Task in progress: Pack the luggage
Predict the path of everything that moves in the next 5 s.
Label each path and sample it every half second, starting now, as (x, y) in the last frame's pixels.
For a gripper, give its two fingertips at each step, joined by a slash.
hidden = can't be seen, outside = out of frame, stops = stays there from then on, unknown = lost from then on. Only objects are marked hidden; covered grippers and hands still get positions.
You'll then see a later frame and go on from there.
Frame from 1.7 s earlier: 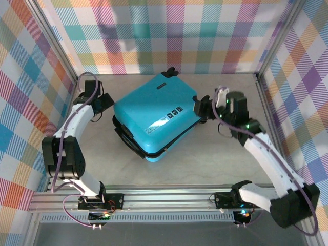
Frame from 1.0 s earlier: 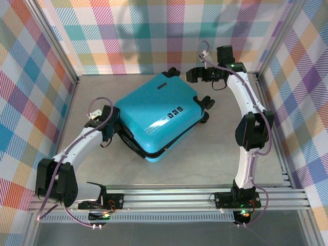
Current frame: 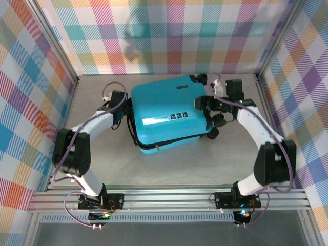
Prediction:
turquoise hard-shell suitcase: (171, 113) (170, 111) (168, 108) stops
robot's left gripper: (111, 114)/(125, 108) (114, 100)/(127, 96) (110, 102)/(124, 97) (107, 106)/(121, 101) (106, 110)/(120, 106) (110, 102)/(124, 98) (109, 99)/(123, 95) (106, 101)/(121, 97) (105, 101)/(120, 97) (106, 93)/(121, 87) (116, 70)/(133, 64)
robot's right gripper: (194, 104)/(206, 103) (191, 104)/(204, 105) (189, 102)/(201, 101) (186, 99)/(198, 98) (183, 95)/(195, 94) (187, 97)/(200, 96) (186, 102)/(201, 100) (184, 100)/(198, 99) (184, 98)/(200, 97) (185, 94)/(201, 94) (189, 115)/(204, 112)

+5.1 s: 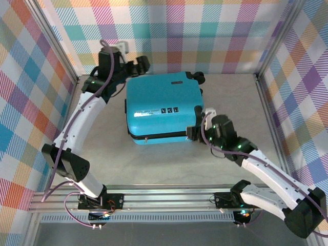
turquoise hard-shell suitcase: (166, 108) (166, 108) (166, 108) (166, 108) (166, 108) (166, 108) (166, 109) (168, 112) (170, 115) (163, 123) (157, 131)
robot's left gripper: (129, 65)/(146, 61) (186, 79)/(202, 80) (205, 84)/(220, 85) (216, 88)/(231, 89) (218, 91)/(232, 92) (217, 92)/(231, 93) (217, 93)/(231, 94) (221, 93)/(234, 93) (220, 97)/(233, 98) (207, 95)/(223, 98) (124, 91)/(144, 88)
robot's right gripper: (188, 128)/(201, 125) (188, 148)/(197, 147) (185, 141)/(188, 140) (191, 141)/(192, 141) (194, 143)/(195, 143) (186, 144)/(192, 143) (185, 138)/(186, 138) (187, 142)/(187, 142) (198, 144)/(198, 144) (195, 144)/(196, 144) (198, 140)/(198, 140)

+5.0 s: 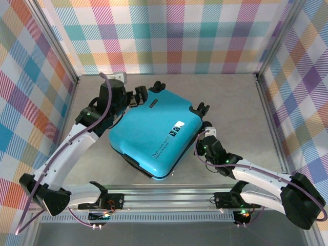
turquoise hard-shell suitcase: (157, 131) (156, 130) (157, 129) (161, 124) (167, 108) (167, 108) (167, 109) (167, 109) (168, 110) (168, 111) (169, 113)
robot's left gripper: (123, 93)/(142, 89) (94, 132)/(113, 124) (100, 150)/(114, 144) (106, 137)/(118, 131) (114, 98)/(125, 92) (127, 76)/(142, 71) (202, 89)/(217, 92) (223, 112)/(237, 118) (214, 116)/(228, 125) (213, 112)/(226, 120) (212, 104)/(224, 111)
robot's right gripper: (198, 140)/(198, 140) (198, 137)/(198, 137) (197, 136)/(197, 136) (197, 138)/(198, 138) (187, 139)/(188, 139) (182, 142)/(182, 142) (185, 143)/(185, 143) (185, 144)/(185, 143) (188, 144)/(188, 144) (193, 144)/(193, 144) (199, 143)/(199, 143)

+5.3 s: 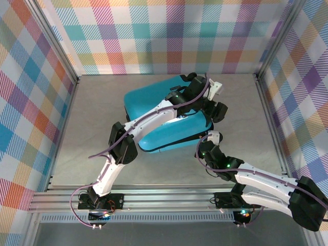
robot's left gripper: (213, 103)/(224, 109) (156, 84)/(174, 87) (121, 115)/(139, 113) (120, 126)/(137, 122) (124, 125)/(140, 121) (126, 123)/(142, 119) stops
robot's right gripper: (201, 143)/(201, 143) (200, 144)/(210, 145) (205, 148)/(212, 148) (197, 143)/(205, 143) (194, 137)/(200, 136) (197, 141)/(201, 141) (196, 141)/(201, 141) (200, 141)/(200, 141) (206, 138)/(209, 138) (201, 141)/(206, 141) (200, 139)/(203, 139)

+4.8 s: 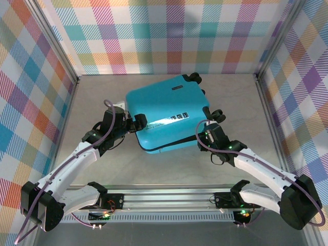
turquoise hard-shell suitcase: (171, 113) (171, 113) (171, 113) (171, 113) (171, 113) (170, 112) (167, 109) stops
robot's left gripper: (128, 122)/(143, 118) (128, 122)/(143, 118) (127, 122)/(143, 118) (135, 114)/(150, 112) (177, 122)/(191, 126) (173, 118)/(187, 121) (161, 109)/(176, 112) stops
robot's right gripper: (200, 140)/(204, 140) (199, 140)/(203, 140) (201, 143)/(203, 143) (202, 144)/(202, 144) (202, 143)/(202, 143) (212, 140)/(213, 140) (207, 145)/(208, 145) (193, 145)/(198, 144) (189, 140)/(195, 140) (189, 139)/(189, 139) (194, 140)/(195, 140)

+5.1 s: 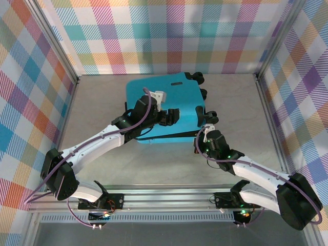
turquoise hard-shell suitcase: (167, 107) (167, 107) (167, 107) (167, 109) (176, 113) (176, 115) (174, 113) (171, 112) (169, 112) (165, 113) (162, 113)
robot's left gripper: (162, 110)/(176, 112) (162, 109)/(176, 111) (157, 100)/(171, 102) (152, 92)/(166, 93) (176, 93)/(191, 98) (213, 100)/(227, 106) (230, 114)/(243, 120) (220, 116)/(233, 122) (216, 116)/(228, 121) (211, 117)/(221, 122) (207, 118)/(215, 124)
robot's right gripper: (196, 139)/(196, 139) (200, 138)/(200, 138) (196, 140)/(197, 140) (190, 143)/(190, 143) (206, 144)/(206, 144) (196, 146)/(196, 146) (192, 146)/(192, 146) (200, 144)/(200, 144) (205, 142)/(205, 142) (200, 143)/(200, 143) (198, 142)/(198, 142)

